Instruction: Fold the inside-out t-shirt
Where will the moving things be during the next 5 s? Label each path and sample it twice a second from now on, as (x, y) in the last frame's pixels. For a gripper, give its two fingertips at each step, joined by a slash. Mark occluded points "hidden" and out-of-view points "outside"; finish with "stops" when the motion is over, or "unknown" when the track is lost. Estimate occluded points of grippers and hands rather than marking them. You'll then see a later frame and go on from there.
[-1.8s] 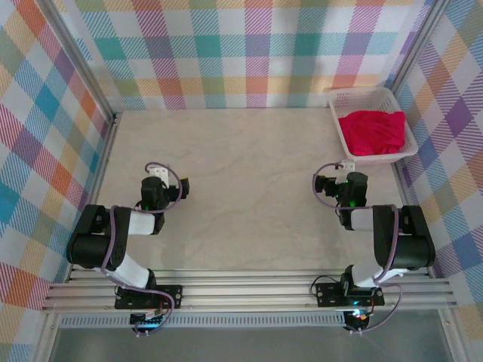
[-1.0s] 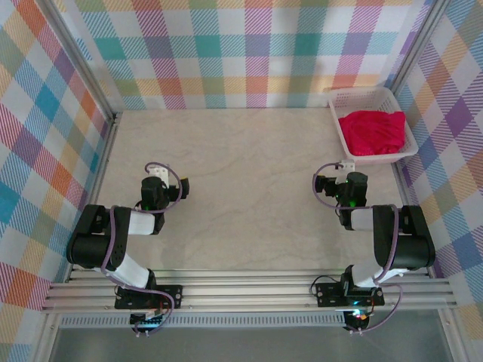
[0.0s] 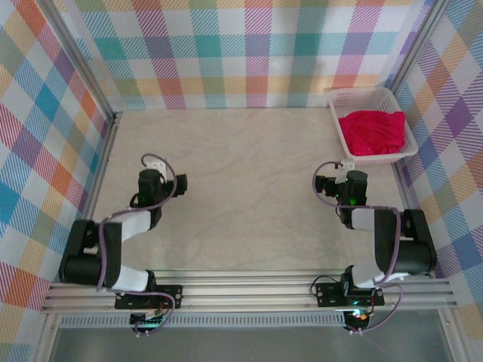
red t-shirt: (373, 133) (373, 133) (372, 133) (370, 133) (368, 133) (309, 163) (250, 192) (250, 192) (241, 194) (224, 199) (222, 182)
robot's left gripper: (155, 177)/(180, 176) (130, 175)/(155, 161) (149, 181)/(172, 168) (157, 179)/(176, 167) (168, 182)/(185, 171) (172, 181)/(188, 171) (172, 182)/(188, 172) (216, 200)/(236, 194) (232, 202)/(232, 202) (195, 189)/(195, 189) (182, 190)/(182, 190)
robot's right gripper: (318, 174)/(342, 174) (352, 131)/(376, 146) (355, 128)/(371, 142) (361, 134)/(361, 135) (372, 98)/(372, 98) (310, 45)/(310, 45) (230, 142)/(241, 142) (288, 149)/(310, 155) (292, 184)/(313, 191) (279, 185)/(298, 193) (281, 173)/(281, 173)

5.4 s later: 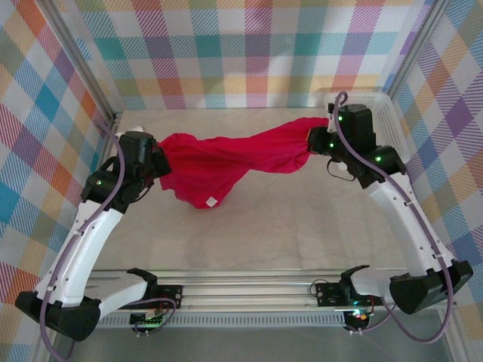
red t-shirt: (229, 157) (232, 178) (231, 189) (236, 185) (251, 180) (252, 181) (242, 168) (237, 167) (241, 189) (242, 194) (242, 194)
robot's left gripper: (157, 158)/(157, 158) (184, 181)/(184, 181) (178, 182)/(181, 181) (173, 185)/(176, 185) (179, 195)/(199, 190) (196, 188)/(196, 188) (129, 127)/(129, 127) (170, 175)/(170, 175) (173, 197)/(183, 192) (162, 192)/(176, 184) (175, 190)/(187, 183)
robot's right gripper: (313, 134)/(313, 134) (287, 131)/(301, 135) (273, 172)/(288, 176) (277, 154)/(277, 154) (281, 130)/(281, 130) (290, 144)/(290, 144) (321, 111)/(321, 111) (310, 135)/(310, 135) (289, 163)/(303, 168) (293, 172)/(308, 177) (297, 171)/(303, 173)

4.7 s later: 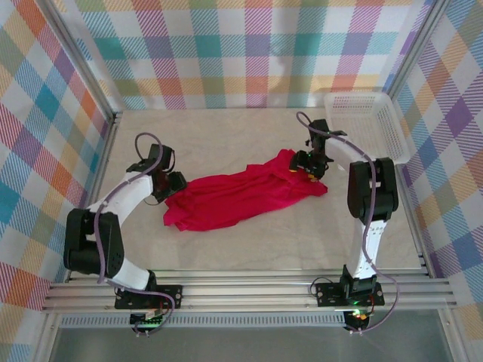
red t-shirt: (242, 194) (242, 194) (242, 194) (242, 194) (235, 190) (231, 135) (232, 145) (234, 155) (237, 166) (238, 183) (234, 183)
robot's left gripper: (167, 193)/(181, 186) (172, 189)/(186, 181) (180, 184)/(194, 179) (182, 190)/(191, 188) (164, 150)/(164, 150) (112, 96)/(112, 96) (101, 110)/(101, 109) (75, 104)/(75, 104) (90, 98)/(90, 98) (154, 133)/(154, 133) (153, 146)/(170, 136)
robot's right gripper: (293, 170)/(308, 175) (299, 172)/(300, 172) (299, 173)/(299, 173) (299, 172)/(299, 172) (304, 148)/(305, 148) (346, 74)/(346, 74) (347, 96)/(347, 96) (375, 83)/(376, 83) (363, 73)/(363, 73) (292, 102)/(292, 102) (275, 116)/(287, 124)

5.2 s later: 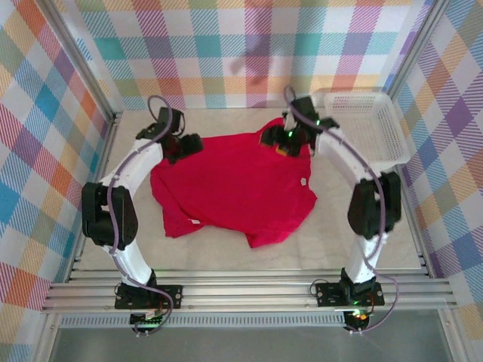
red t-shirt: (233, 183) (230, 184) (226, 184) (223, 185) (221, 185) (226, 188) (239, 190) (241, 190) (245, 188) stops
robot's left gripper: (179, 155)/(197, 147) (181, 193)/(198, 186) (201, 218)/(217, 210) (224, 180)/(241, 173) (190, 187)/(203, 178) (195, 208)/(206, 200) (191, 198)/(206, 189) (218, 146)/(230, 140) (172, 143)/(182, 135) (205, 158)/(219, 152) (210, 177)/(220, 169)
robot's right gripper: (263, 143)/(276, 149) (264, 203)/(279, 209) (254, 142)/(268, 147) (269, 156)/(283, 160) (276, 173)/(289, 178) (296, 140)/(296, 140) (297, 178)/(311, 178) (274, 160)/(286, 163) (290, 158)/(301, 163) (276, 179)/(292, 182) (277, 218)/(293, 223)

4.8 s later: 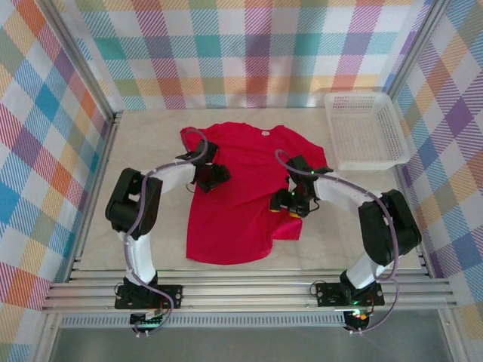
red t-shirt: (248, 187) (244, 182) (244, 183) (243, 182) (242, 180) (242, 178) (242, 175) (246, 176) (254, 182) (260, 188) (261, 193)
robot's left gripper: (214, 185)/(226, 178) (194, 168)/(204, 160) (189, 178)/(203, 171) (182, 210)/(196, 203) (200, 207)/(218, 204) (236, 213)/(254, 227) (240, 201)/(257, 218) (231, 183)/(231, 184) (242, 171)/(242, 171) (255, 172)/(255, 173) (260, 172)/(260, 172)
robot's right gripper: (274, 209)/(290, 213) (283, 219)/(299, 224) (274, 226)/(288, 226) (270, 242)/(279, 242) (268, 225)/(268, 225) (272, 204)/(272, 204) (270, 198)/(270, 198) (284, 191)/(284, 191) (293, 162)/(293, 162) (310, 157)/(310, 157) (303, 180)/(312, 182)

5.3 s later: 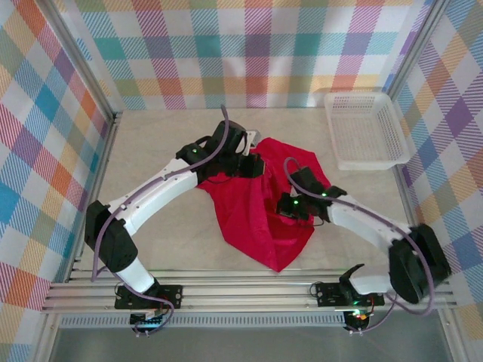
red t-shirt: (261, 196) (252, 180) (241, 161) (244, 166) (235, 162) (232, 164) (238, 166) (252, 179) (265, 191) (268, 188) (269, 186)
robot's left gripper: (263, 169)/(263, 169) (266, 144)/(267, 144) (268, 132)/(268, 132) (269, 136)/(270, 136) (256, 124)/(257, 123) (227, 125)/(228, 125) (207, 139)/(207, 139) (209, 158)/(209, 158) (236, 159)/(249, 159) (248, 174)/(264, 178) (255, 145)/(255, 145)
robot's right gripper: (278, 210)/(278, 210) (231, 159)/(242, 165) (244, 153)/(257, 162) (219, 153)/(237, 162) (224, 157)/(237, 164) (237, 154)/(238, 154) (260, 137)/(260, 137) (289, 127)/(289, 127) (274, 149)/(275, 149) (278, 144)/(279, 144) (304, 159)/(304, 159)

